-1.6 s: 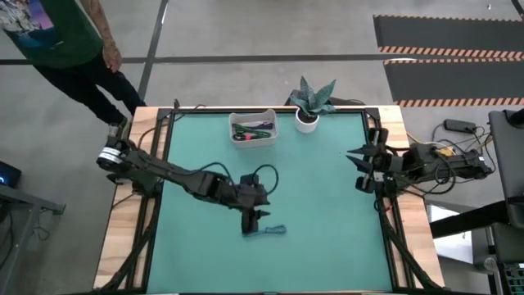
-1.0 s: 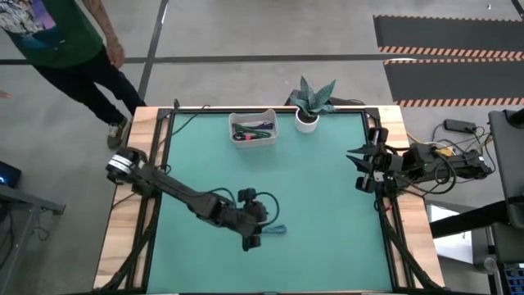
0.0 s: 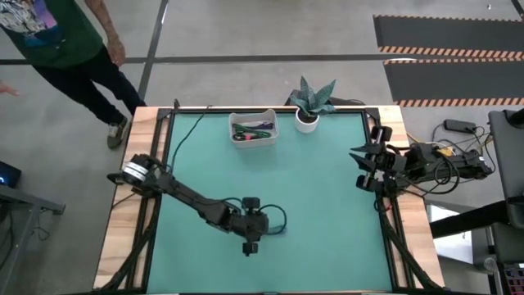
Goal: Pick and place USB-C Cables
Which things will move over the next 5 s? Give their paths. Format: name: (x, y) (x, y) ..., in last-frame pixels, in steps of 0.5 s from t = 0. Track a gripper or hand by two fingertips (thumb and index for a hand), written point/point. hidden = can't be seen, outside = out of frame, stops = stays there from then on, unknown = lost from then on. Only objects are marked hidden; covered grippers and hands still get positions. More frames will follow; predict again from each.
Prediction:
blue coiled USB-C cable: (264, 231) (265, 228) (265, 225) (264, 204) (262, 182) (260, 159) (256, 134) (254, 125) stops
hand on the right: (113, 62)/(118, 66) (116, 64)/(121, 68) (119, 66)/(124, 70) (80, 103)/(86, 106) (41, 141)/(49, 141) (18, 164)/(26, 162) outside outside outside outside outside
hand on the left: (2, 83)/(19, 93) (7, 75)/(18, 89) (11, 67)/(17, 84) outside outside outside outside outside outside outside outside
robot's left gripper: (267, 225)/(267, 233) (264, 225)/(264, 233) (263, 224)/(264, 227) (262, 219)/(262, 220) (260, 188)/(260, 188) (258, 160)/(258, 161) (255, 137)/(256, 137) (251, 123)/(251, 123) stops

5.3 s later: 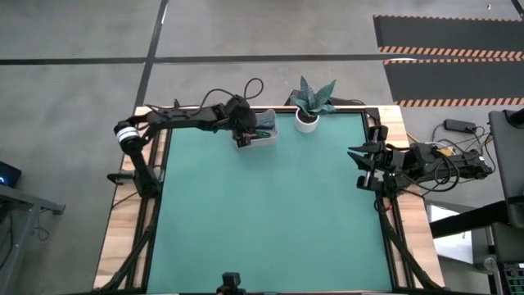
robot's left gripper: (252, 123)/(252, 124) (253, 122)/(253, 123) (252, 124)/(253, 125) (252, 124)/(253, 126) (252, 124)/(253, 126) (252, 124)/(253, 126) (253, 124)/(253, 126) (252, 116)/(253, 124) (252, 138)/(253, 146) (232, 164)/(232, 168) (211, 163)/(211, 163)
robot's right gripper: (347, 152)/(347, 150) (347, 152)/(347, 150) (347, 152)/(347, 150) (347, 152)/(347, 150) (347, 152)/(347, 150) (347, 152)/(347, 150) (347, 152)/(347, 150) (347, 152)/(347, 150) (346, 157)/(346, 154) (351, 159)/(352, 157) (357, 160)/(358, 158)

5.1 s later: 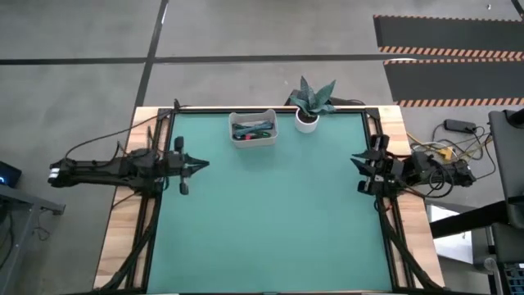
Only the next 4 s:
robot's left gripper: (208, 163)/(208, 163) (204, 166)/(204, 166) (204, 171)/(204, 171) (208, 172)/(208, 172) (210, 174)/(210, 174) stops
robot's right gripper: (354, 159)/(354, 157) (344, 163)/(345, 161) stops

